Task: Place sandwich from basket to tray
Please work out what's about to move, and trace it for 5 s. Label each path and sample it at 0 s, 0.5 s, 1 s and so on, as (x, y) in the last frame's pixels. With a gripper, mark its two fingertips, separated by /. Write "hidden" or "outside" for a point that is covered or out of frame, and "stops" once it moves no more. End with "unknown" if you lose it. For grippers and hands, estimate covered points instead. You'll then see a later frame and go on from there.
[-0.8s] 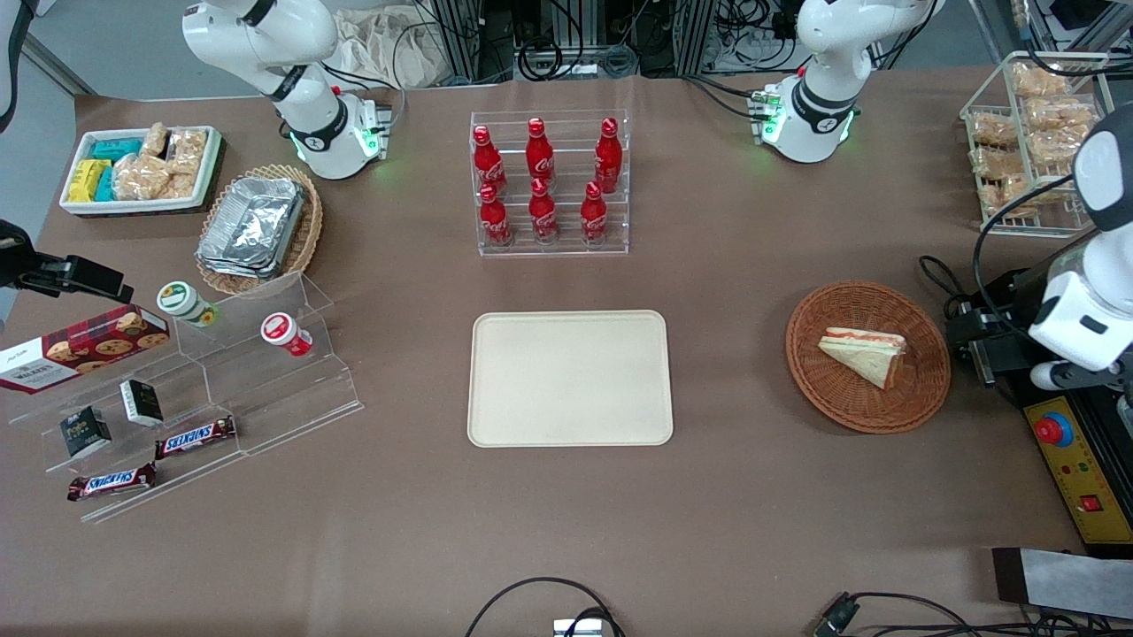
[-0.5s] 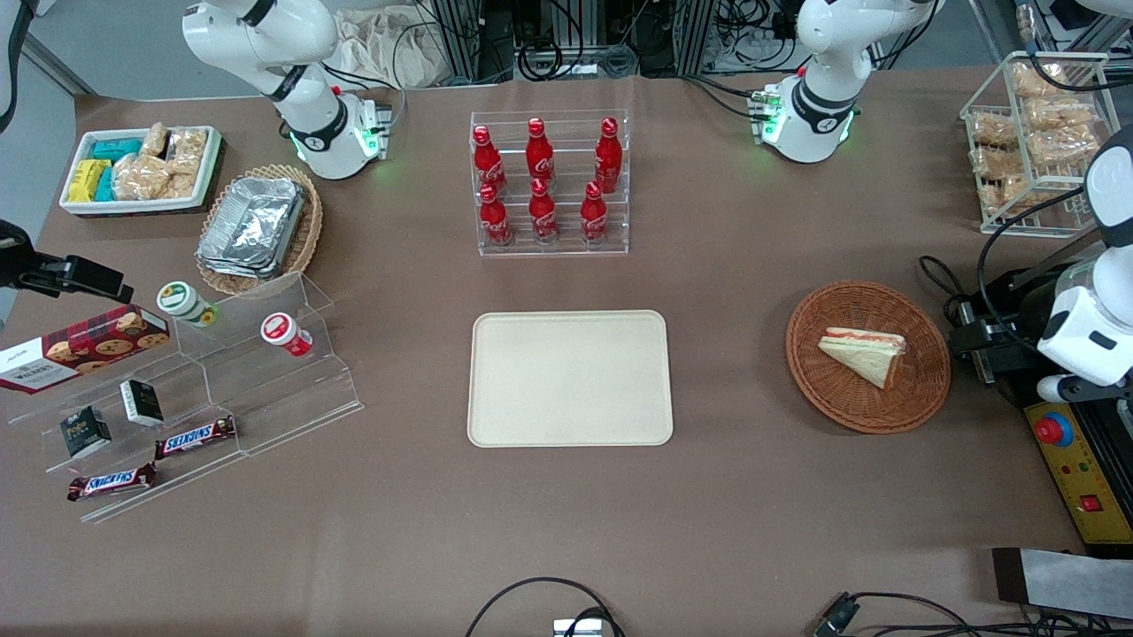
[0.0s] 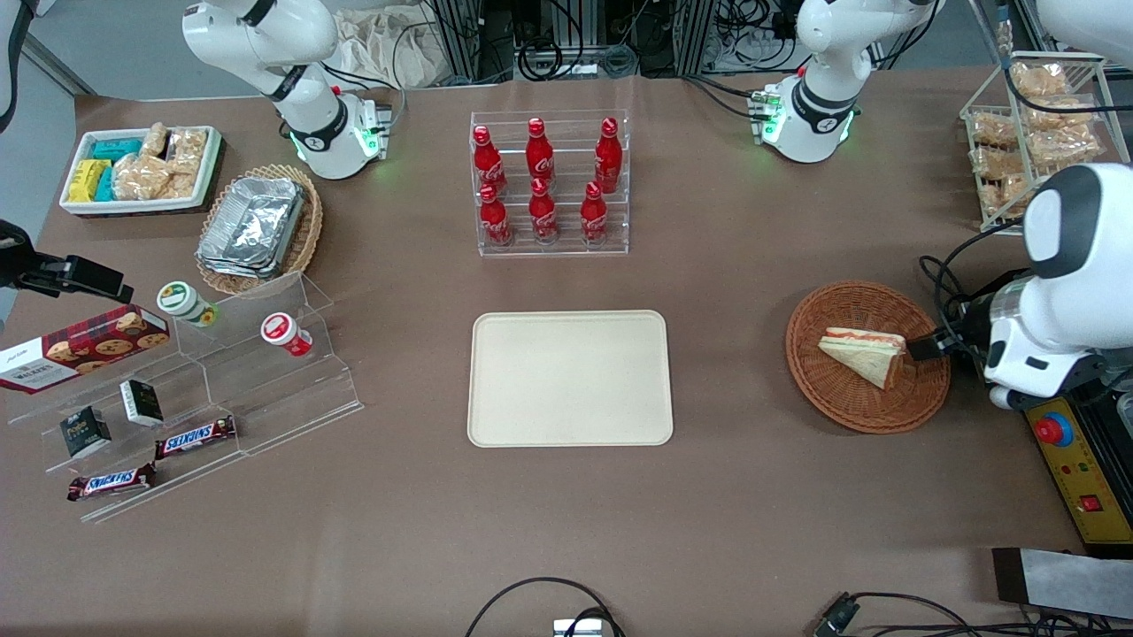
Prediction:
triangular sandwich: (864, 354) (864, 354) (864, 354) (864, 354) (863, 353) (858, 348) (851, 340) (790, 359) (667, 370) hidden hidden
gripper: (913, 346)/(966, 322) (878, 359)/(915, 324) (877, 360)/(910, 325) (878, 362)/(908, 328) (873, 360)/(899, 329) (872, 353)/(879, 344) (867, 343)/(874, 335) (793, 359)/(802, 354) (666, 369)/(675, 366) (627, 380)/(635, 379) (632, 385)/(645, 383)

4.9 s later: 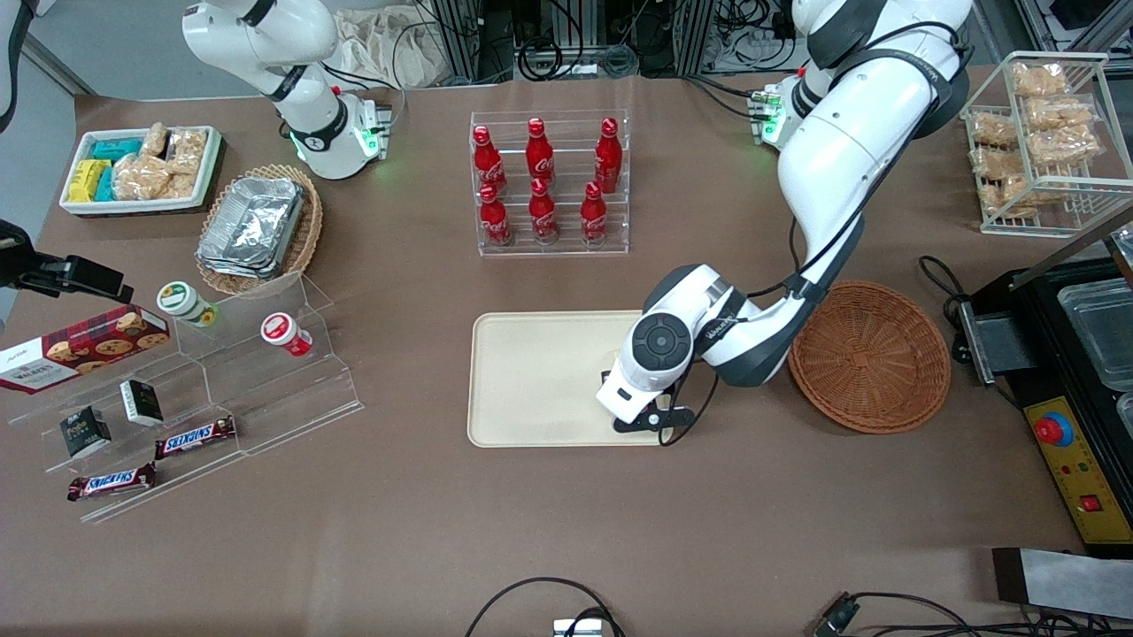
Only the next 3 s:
gripper: (634, 384)/(643, 383) (626, 386)/(663, 381) (699, 380)/(754, 365) (764, 362)/(818, 342) (811, 363)/(868, 345) (899, 351)/(961, 339) (939, 332)/(1003, 318)

